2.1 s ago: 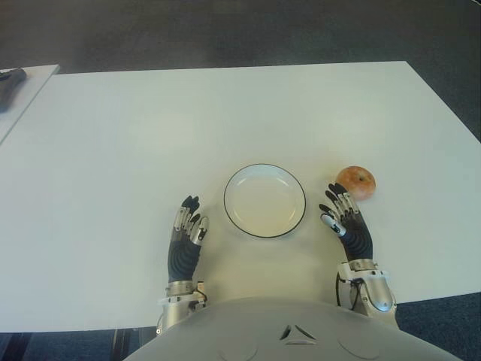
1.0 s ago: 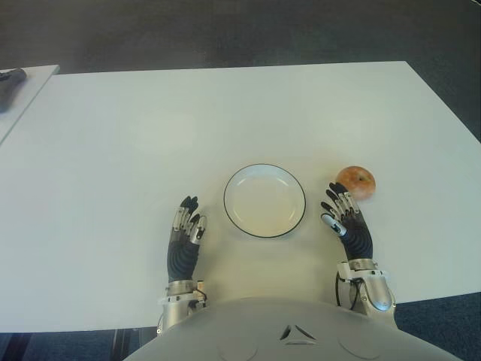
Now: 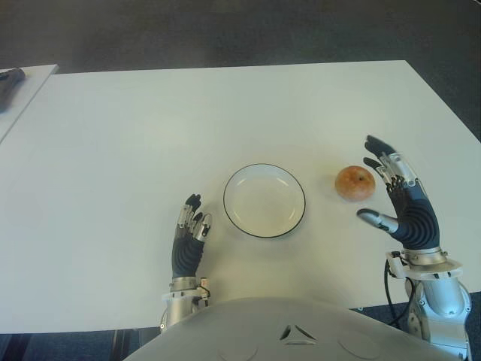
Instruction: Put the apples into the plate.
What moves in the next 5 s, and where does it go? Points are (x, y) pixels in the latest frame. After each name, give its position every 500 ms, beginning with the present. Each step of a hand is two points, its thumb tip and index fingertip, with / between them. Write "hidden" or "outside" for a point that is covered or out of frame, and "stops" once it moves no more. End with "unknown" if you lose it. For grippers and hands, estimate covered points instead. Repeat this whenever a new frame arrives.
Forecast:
left robot hand: (209, 215)/(194, 195) (208, 212)/(193, 193) (206, 212)/(191, 193) (203, 213)/(188, 193) stops
right robot hand: (358, 214)/(368, 136) (345, 202)/(374, 131) (346, 195)/(371, 135) (348, 189)/(368, 139) (343, 187)/(361, 142) (337, 193)/(352, 147) (329, 196)/(343, 152) (325, 198)/(339, 156) (324, 195)/(339, 157) (324, 191)/(338, 159) (324, 189)/(338, 159)

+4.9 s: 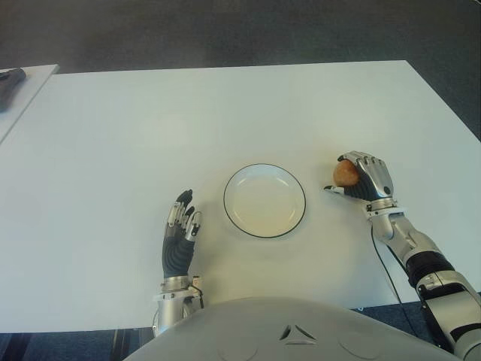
red-orange apple: (352, 175) (351, 174) (347, 172) (327, 171) (307, 170) (284, 193) (270, 206) (264, 205) (259, 195) (261, 187) (263, 190)
right robot hand: (324, 189)/(338, 159) (323, 187)/(337, 158) (319, 186)/(333, 157) (301, 190)/(311, 155) (283, 195)/(289, 153) (268, 223)/(264, 179) (259, 237)/(249, 195) (253, 235)/(244, 196) (248, 224)/(240, 186) (251, 216)/(241, 180) (251, 215)/(231, 170)

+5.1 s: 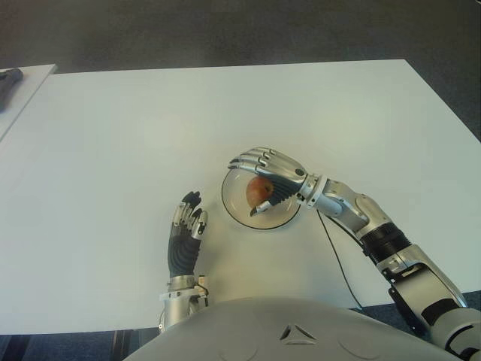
left robot hand: (205, 212)/(192, 193) (205, 212)/(191, 193) (205, 212)/(192, 193) (205, 212)/(192, 193) (205, 212)/(192, 193) (200, 212)/(189, 193) (196, 212)/(185, 193) (195, 213)/(184, 194) (194, 214)/(184, 195) stops
right robot hand: (251, 215)/(228, 168) (252, 214)/(228, 163) (256, 208)/(238, 153) (281, 195)/(275, 143) (318, 180)/(325, 139) (331, 182)/(341, 143) (334, 189)/(344, 151) (330, 197)/(340, 160) (326, 206)/(337, 170) (324, 212)/(336, 176) (323, 215)/(335, 180)

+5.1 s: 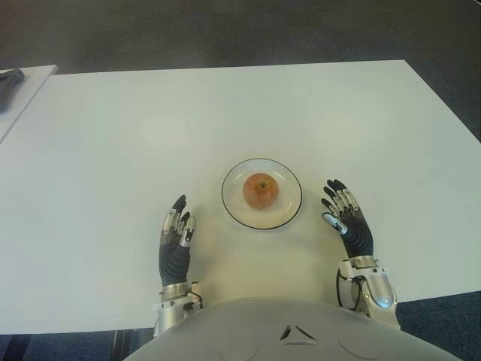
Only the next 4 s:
left robot hand: (192, 217)/(183, 196) (191, 218)/(182, 197) (190, 218)/(180, 198) (189, 219)/(179, 199) (189, 219)/(178, 199) (190, 220)/(177, 200) stops

